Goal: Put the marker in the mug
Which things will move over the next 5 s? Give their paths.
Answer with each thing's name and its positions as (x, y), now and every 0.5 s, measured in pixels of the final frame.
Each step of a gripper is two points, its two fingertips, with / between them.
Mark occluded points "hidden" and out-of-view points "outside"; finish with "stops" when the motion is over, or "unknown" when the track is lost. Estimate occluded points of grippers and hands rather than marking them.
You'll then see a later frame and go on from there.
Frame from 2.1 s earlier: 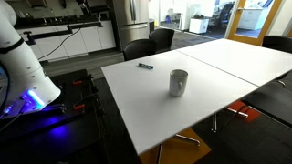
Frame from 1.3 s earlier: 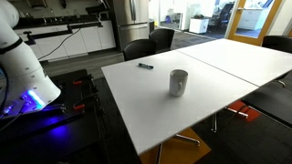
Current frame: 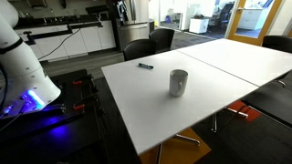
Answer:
green marker: (146, 66) (146, 66) (146, 66) (146, 66) (146, 66) (146, 66) (147, 66) (147, 65) (149, 62) (151, 55) (152, 47)
gripper: (124, 25)/(127, 21) (125, 30)/(129, 26) (132, 40)/(137, 36) (138, 49)/(142, 44) (142, 56)/(145, 50) (145, 62)/(150, 56) (146, 66)/(150, 61) (148, 66)/(149, 64) (149, 65)/(150, 64) (152, 56)/(153, 55) (153, 48)/(155, 47)

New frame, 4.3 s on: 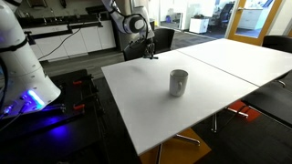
green marker: (151, 57) (152, 50) (152, 41) (155, 33) (155, 30) (168, 27) (182, 24) (188, 31) (185, 46) (184, 58) (187, 62)
gripper: (151, 59)/(152, 58) (153, 51)/(154, 49) (153, 43)/(155, 42) (155, 34)/(158, 34) (155, 31)/(157, 30) (166, 26)/(169, 25) (184, 21)/(187, 21) (189, 31)/(191, 31) (186, 46)/(188, 45) (184, 58)/(186, 57) (186, 65)/(188, 64)

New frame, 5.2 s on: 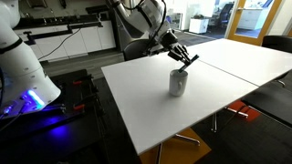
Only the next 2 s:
green marker: (188, 64) (189, 65) (186, 70) (183, 76) (179, 82)
gripper: (188, 65)/(190, 64) (189, 66)/(191, 65) (187, 67)/(190, 65) (182, 62)/(190, 57) (176, 41)/(185, 34)

